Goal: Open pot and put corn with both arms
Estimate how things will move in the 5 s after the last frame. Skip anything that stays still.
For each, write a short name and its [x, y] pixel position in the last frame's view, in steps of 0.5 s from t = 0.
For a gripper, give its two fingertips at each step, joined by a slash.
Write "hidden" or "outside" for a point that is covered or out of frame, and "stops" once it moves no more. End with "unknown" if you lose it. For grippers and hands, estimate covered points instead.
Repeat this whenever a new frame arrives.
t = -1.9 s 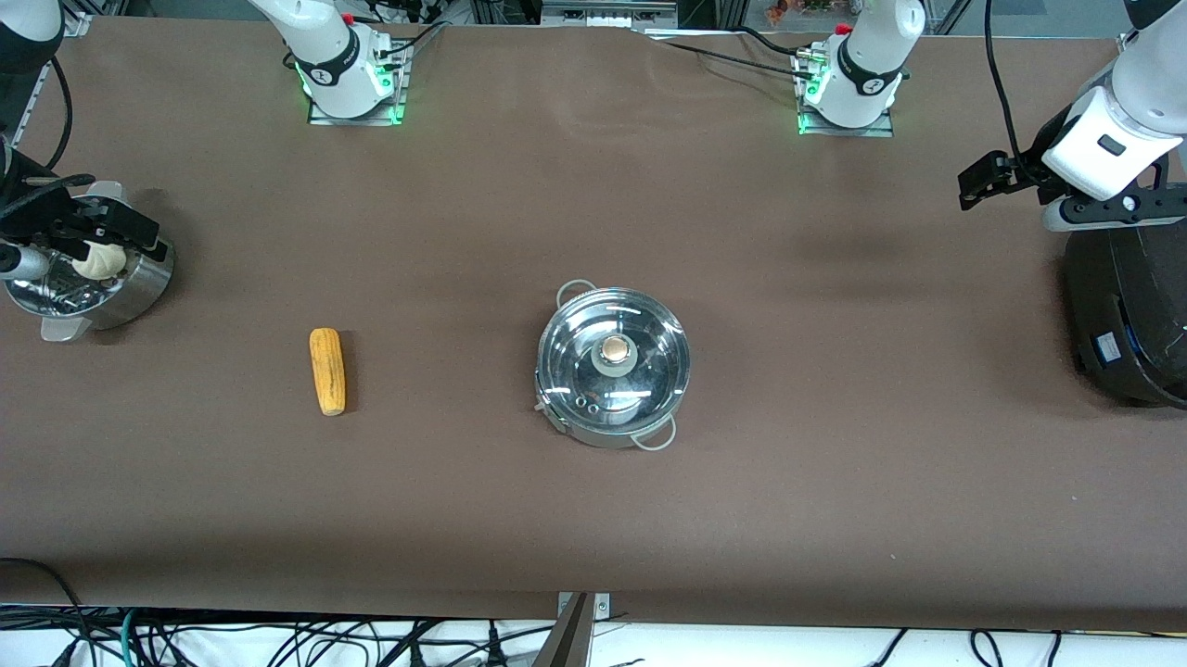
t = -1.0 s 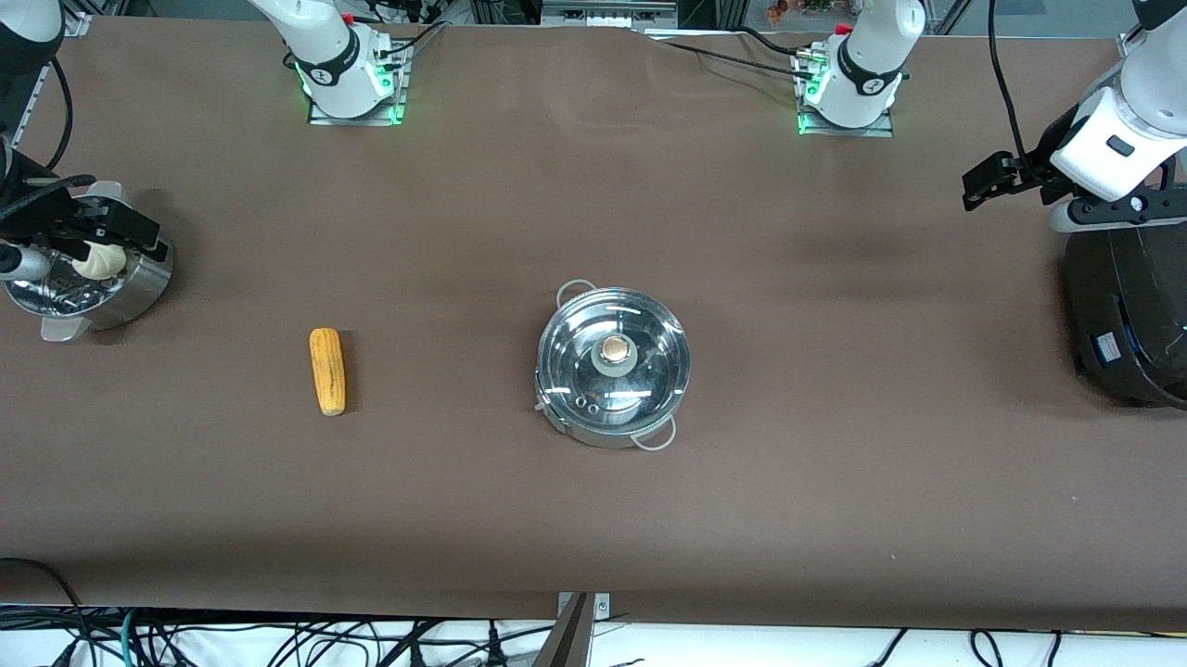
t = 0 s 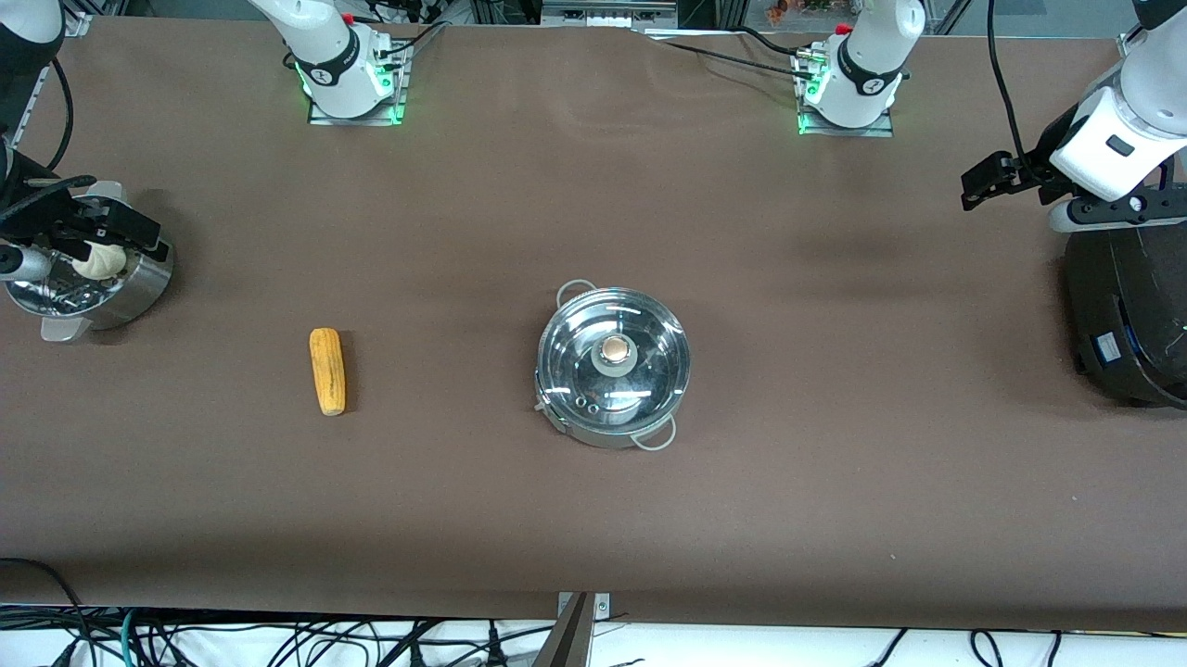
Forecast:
robot's left gripper: [967, 202]/[1039, 197] [967, 202]/[1039, 197] [967, 202]/[1039, 197] [967, 202]/[1039, 197] [967, 202]/[1038, 197] [967, 202]/[1038, 197] [967, 203]/[1039, 197] [967, 203]/[1038, 197] [865, 236]/[933, 234] [688, 293]/[752, 285] [600, 329]/[656, 315]
robot's right gripper: [91, 255]/[161, 255] [99, 255]/[168, 255] [162, 280]/[224, 279] [232, 317]/[289, 312] [266, 352]/[320, 344] [286, 358]/[336, 349] [292, 363]/[341, 352] [296, 365]/[341, 355] [307, 365]/[333, 359] [312, 365]/[328, 362] [296, 368]/[311, 365]

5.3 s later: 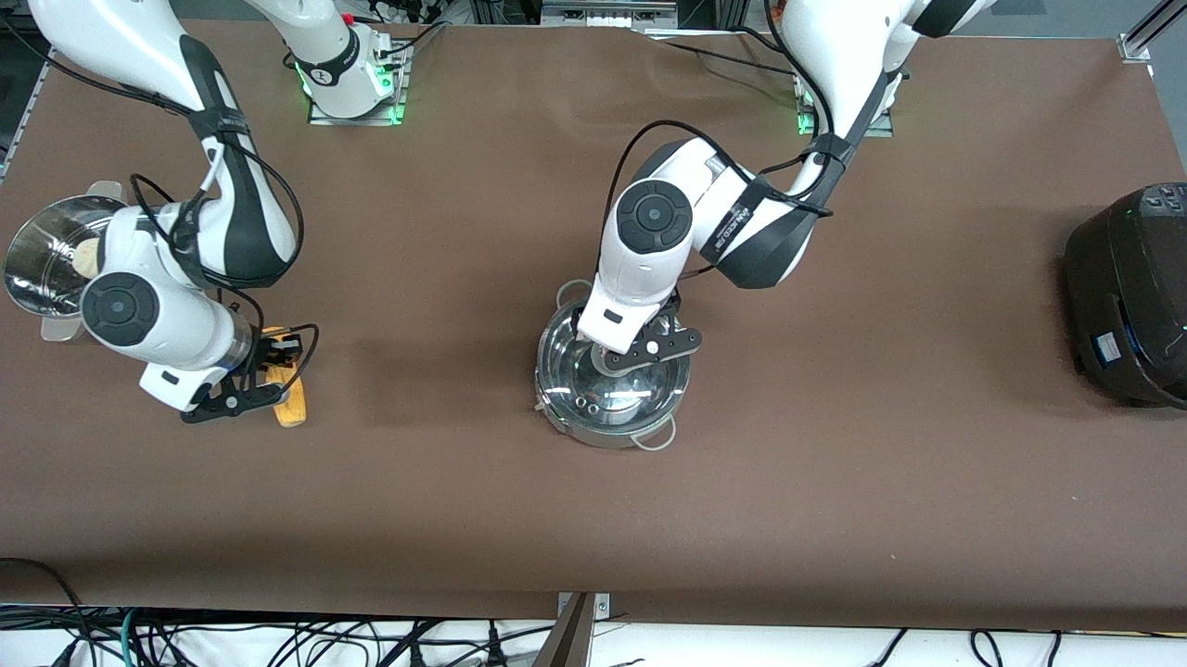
yellow corn cob: [284, 376] [260, 344] [236, 313] [251, 299] [307, 302] [420, 327] [535, 360] [584, 377] [602, 376] [614, 371] [624, 367]
glass pot lid with knob: [614, 359] [614, 359] [614, 359] [619, 357] [670, 346] [785, 325] [874, 318] [877, 329] stops
robot's left gripper: [593, 335]/[647, 320] [594, 356]/[647, 342] [598, 354]/[632, 345] [600, 354]/[628, 346] [645, 331]/[677, 322] [772, 322]/[806, 314] [886, 310]/[916, 306] [871, 319]/[897, 316] [867, 327]/[901, 324] [919, 283]/[979, 277] [979, 239]/[1051, 230]
robot's right gripper: [270, 366]/[286, 362] [224, 332]/[242, 328] [209, 289]/[228, 285] [238, 284]/[257, 281] [284, 283]/[303, 281] [404, 314]/[422, 315] [540, 345]/[556, 346] [575, 366]/[591, 366] [598, 351]/[613, 351] [597, 353]/[627, 354] [577, 352]/[631, 355]

